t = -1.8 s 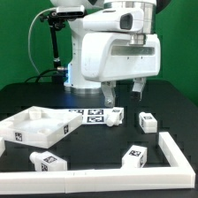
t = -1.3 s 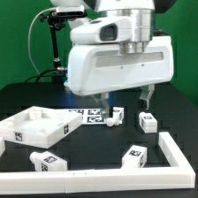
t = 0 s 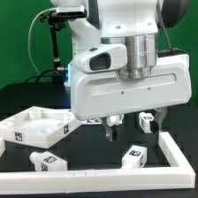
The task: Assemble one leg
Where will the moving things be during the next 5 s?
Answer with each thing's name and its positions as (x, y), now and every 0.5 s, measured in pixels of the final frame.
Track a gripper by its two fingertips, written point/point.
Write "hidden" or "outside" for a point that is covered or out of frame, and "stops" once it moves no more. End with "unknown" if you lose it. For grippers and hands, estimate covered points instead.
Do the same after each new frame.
white table leg: (134, 158) (134, 158) (135, 158) (131, 150) (124, 136) (118, 122) (105, 112) (94, 105) (92, 109) (93, 114) (97, 115)
gripper: (116, 140)/(152, 133) (114, 157)/(148, 152) (122, 163)/(151, 159) (129, 162)/(143, 160) (114, 124)/(128, 124) (114, 125)/(127, 124) (90, 99)/(102, 98) (88, 103)/(100, 102) (82, 110)/(93, 110) (87, 114)/(97, 113) (92, 116)/(102, 115)

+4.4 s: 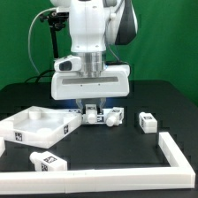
white table leg: (91, 114) (97, 115) stops
white square tabletop: (37, 126) (37, 126) (37, 126) (34, 127) (34, 127) (34, 127) (34, 127) (34, 127) (34, 127) (33, 126) (30, 123)
gripper: (86, 114)/(96, 113) (91, 116)/(102, 115) (90, 117)/(104, 116) (79, 106)/(104, 104) (68, 99)/(92, 95) (57, 102)/(79, 96) (39, 105)/(56, 97) (34, 114)/(48, 108) (44, 122)/(59, 114) (48, 120)/(56, 116) (51, 118)/(52, 117)

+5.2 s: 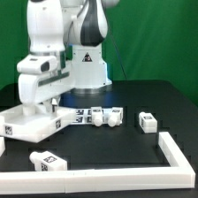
white square tabletop: (29, 122) (48, 106) (67, 114) (85, 119) (104, 127) (123, 140) (127, 149) (130, 153) stops
gripper: (51, 112)/(52, 111) (65, 97)/(66, 96) (77, 101)/(77, 100) (86, 104)/(86, 103) (105, 112)/(104, 112) (117, 120)/(117, 119) (122, 131)/(121, 130) (127, 139)/(126, 138) (126, 137)/(126, 136) (128, 144)/(124, 130) (125, 127)/(134, 114)

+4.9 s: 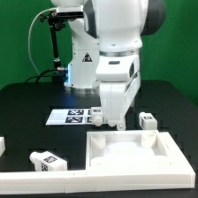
white table leg: (148, 123) (148, 123) (148, 123) (148, 123) (148, 123) (148, 123) (148, 123) (149, 119) (149, 112) (149, 104) (150, 91)
gripper: (123, 129)/(128, 116) (126, 127)/(137, 114) (137, 118)/(162, 111) (141, 116)/(167, 110) (143, 117)/(169, 113) (144, 119)/(170, 117) (143, 120)/(169, 117) (141, 126)/(166, 124) (148, 126)/(159, 125) (143, 100)/(155, 97) (144, 90)/(157, 87)

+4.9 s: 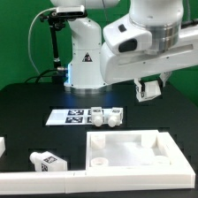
white square tabletop: (130, 154) (130, 154) (130, 154) (130, 154) (130, 154) (131, 153) (131, 154) (130, 154) (128, 154) (126, 154) (126, 154)
white table leg: (148, 91) (154, 92) (154, 109) (157, 123) (163, 134) (169, 136) (164, 137) (165, 137) (163, 139) (161, 141) (161, 141)
gripper: (144, 90)/(157, 87) (149, 88)/(163, 84) (147, 100)/(162, 97) (148, 108)/(163, 105) (158, 124)/(172, 121) (161, 125)/(175, 122) (157, 125)/(171, 122) (159, 124)/(173, 121) (159, 129)/(173, 126) (154, 131)/(168, 128) (145, 133)/(175, 127)

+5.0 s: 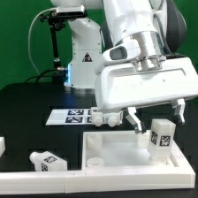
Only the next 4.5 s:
white square tabletop: (126, 154) (128, 153) (129, 153) stops
white table leg: (161, 141) (165, 140) (165, 140) (165, 140) (165, 140) (166, 140) (167, 140) (162, 141) stops
gripper: (145, 133)/(175, 127) (157, 128)/(192, 120) (143, 135)/(177, 127) (146, 137)/(181, 129) (153, 136)/(175, 133) (152, 136)/(169, 135) (159, 133)/(168, 137) (152, 132)/(178, 137) (149, 133)/(186, 133) (149, 136)/(178, 133)

